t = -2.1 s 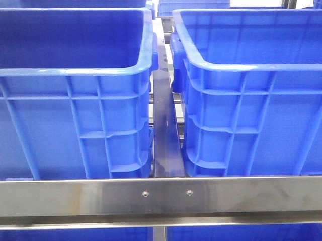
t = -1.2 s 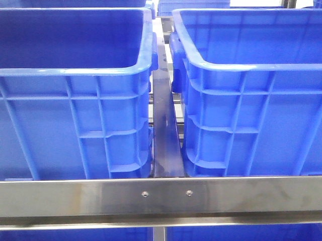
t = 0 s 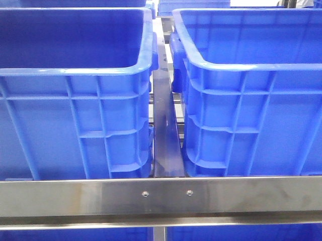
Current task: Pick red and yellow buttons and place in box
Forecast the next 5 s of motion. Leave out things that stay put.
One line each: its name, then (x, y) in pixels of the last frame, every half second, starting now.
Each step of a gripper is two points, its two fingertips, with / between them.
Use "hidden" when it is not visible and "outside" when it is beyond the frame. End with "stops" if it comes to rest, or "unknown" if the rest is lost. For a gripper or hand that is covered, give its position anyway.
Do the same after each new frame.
red push button: hidden hidden hidden hidden hidden (31, 15) (82, 0) (123, 0) stops
left gripper: outside (0, 73)/(12, 66) (2, 81)/(15, 74) (5, 94)/(20, 88) (6, 70)/(22, 59) (23, 29)/(38, 17) (76, 5)/(90, 0) (117, 3)/(133, 0) (122, 2)/(137, 0) stops

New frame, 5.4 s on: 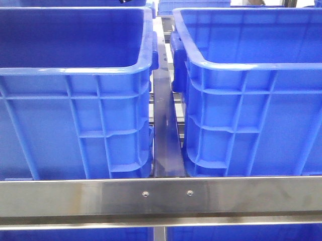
red push button: (126, 0) (126, 0) (126, 0) hidden hidden (271, 49) (262, 56) (258, 67) hidden hidden hidden
left gripper: (122, 2)/(137, 0) (122, 2)/(137, 0) (120, 2)/(138, 0) outside outside (104, 2)/(147, 0) (104, 2)/(147, 0) (104, 2)/(147, 0) (104, 2)/(147, 0) (104, 2)/(147, 0) (100, 3)/(144, 0)
right gripper: outside outside outside outside outside (261, 37)/(274, 39) (253, 44)/(265, 46) (248, 54)/(261, 57) (242, 57)/(262, 60) (242, 37)/(264, 39) (268, 6)/(284, 16)

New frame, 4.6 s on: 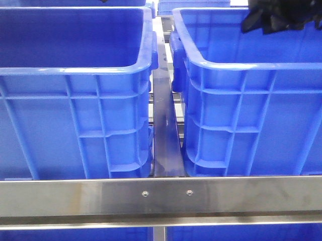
yellow push button: hidden hidden hidden hidden hidden hidden hidden hidden (46, 36) (115, 13) (145, 13)
left gripper: (104, 2)/(147, 0) (99, 3)/(143, 0) (58, 5)/(107, 11) (6, 8)/(62, 17) (1, 64)/(51, 67) (4, 96)/(56, 95) (11, 101)/(55, 99) (29, 101)/(45, 97) (35, 54)/(53, 38) (107, 30)/(124, 15) (137, 31)/(155, 16)
right gripper: (242, 32)/(265, 34) (274, 0)/(289, 11) outside outside outside outside outside outside outside outside outside

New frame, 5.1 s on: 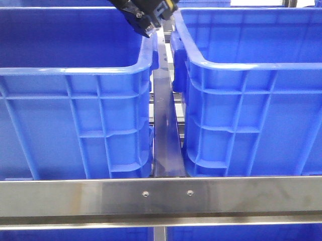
yellow push button: (151, 13) (151, 13) (151, 13) (150, 13) (210, 1) (299, 8) (308, 51) (308, 60) (308, 64) (308, 69) hidden
left gripper: (143, 31)/(161, 16) (143, 31)/(161, 16) (139, 29)/(160, 16) (120, 17)/(157, 18) (113, 20)/(156, 21) stops
right gripper: outside outside (182, 0)/(184, 7) (165, 0)/(173, 1) outside (300, 0)/(312, 0) (298, 41)/(313, 41) (297, 51)/(312, 51) (296, 55)/(311, 55) (293, 60)/(312, 61) (295, 50)/(318, 51)

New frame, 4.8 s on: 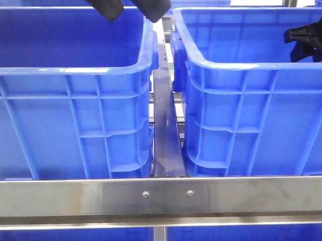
right gripper: (292, 61)/(315, 62) (300, 35)/(321, 36) outside outside outside outside outside outside outside outside outside

